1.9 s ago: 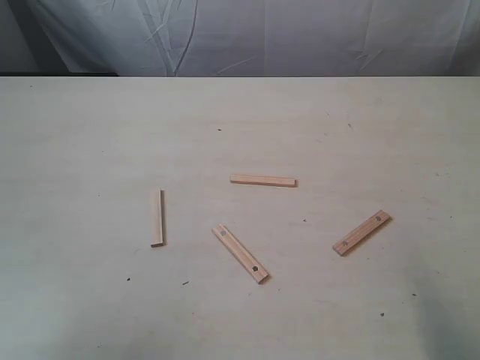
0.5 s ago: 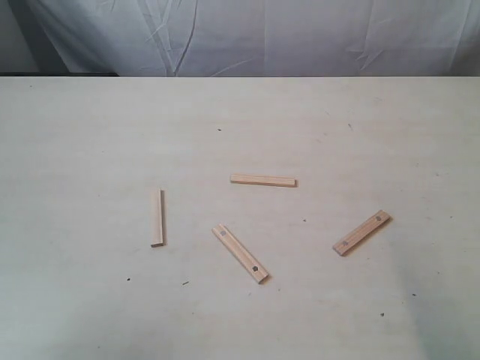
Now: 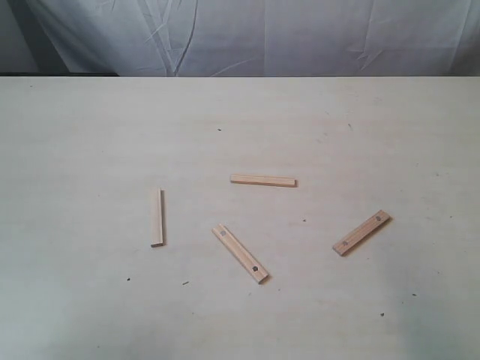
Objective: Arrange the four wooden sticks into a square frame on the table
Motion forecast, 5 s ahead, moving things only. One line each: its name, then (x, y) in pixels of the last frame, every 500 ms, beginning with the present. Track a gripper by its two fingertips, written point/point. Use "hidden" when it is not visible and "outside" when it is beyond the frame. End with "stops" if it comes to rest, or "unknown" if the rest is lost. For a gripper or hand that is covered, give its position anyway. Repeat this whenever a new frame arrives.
wooden stick with two dots: (361, 232) (361, 232) (361, 232) (364, 234) (354, 217) (340, 203) (311, 201) (288, 200) stops
robot's right gripper: outside (396, 206)/(396, 206) (345, 218)/(374, 235) (353, 231)/(379, 247) (354, 226)/(369, 232) (322, 195)/(336, 196) (280, 201)/(294, 202) (276, 201)/(294, 204) (325, 153)/(341, 157) (409, 172)/(409, 172) (410, 174)/(411, 174)

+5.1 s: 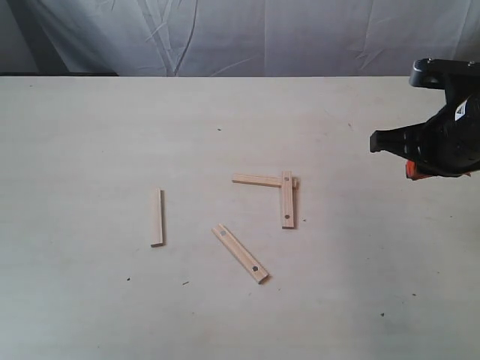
plain wooden stick: (157, 218) (157, 218) (157, 218) (159, 212) (176, 186) (207, 171) (165, 159) (159, 166) (184, 167) (229, 177) (244, 195)
wooden stick with two dots: (240, 254) (240, 254) (240, 254) (240, 254) (240, 254) (240, 254) (240, 254) (239, 254) (228, 271) stops
robot's left gripper: outside (132, 207)/(132, 207) (144, 205)/(181, 207) (156, 219)/(172, 221) (174, 175)/(186, 177) (204, 168)/(217, 170) (167, 160)/(179, 161) (159, 166)/(171, 167) (176, 168)/(188, 169) (232, 183)/(245, 183) (243, 195)/(256, 196)
robot's right gripper: (411, 174)/(411, 174) (409, 172)/(409, 172) (406, 178)/(407, 178) (404, 173)/(405, 173) (390, 178)/(390, 178) (342, 212)/(342, 212) (260, 220)/(260, 220) (233, 237)/(234, 237) (229, 246)/(229, 246) (328, 157)/(328, 157) (327, 156)/(328, 156)

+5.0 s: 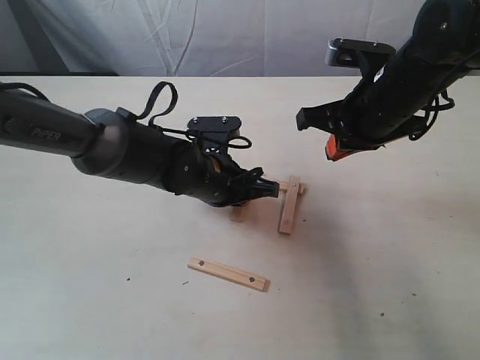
wooden stick with two dots: (228, 274) (228, 274) (228, 274) (232, 264) (245, 233) (258, 202) (263, 215) stops
robot's left gripper: (243, 195)/(256, 196) (187, 146)/(213, 150) (51, 98)/(84, 97) (42, 82)/(76, 81) (42, 82)/(76, 81) (43, 82)/(77, 80) (44, 81)/(78, 79) (61, 80)/(86, 79) (24, 69)/(24, 69) outside outside
robot's right gripper: (327, 156)/(328, 156) (289, 176)/(309, 171) (224, 283)/(244, 254) (217, 295)/(230, 263) (219, 242)/(225, 227) (255, 209)/(260, 197) (258, 223)/(262, 211) (263, 168)/(273, 158) (440, 81)/(441, 81) outside outside

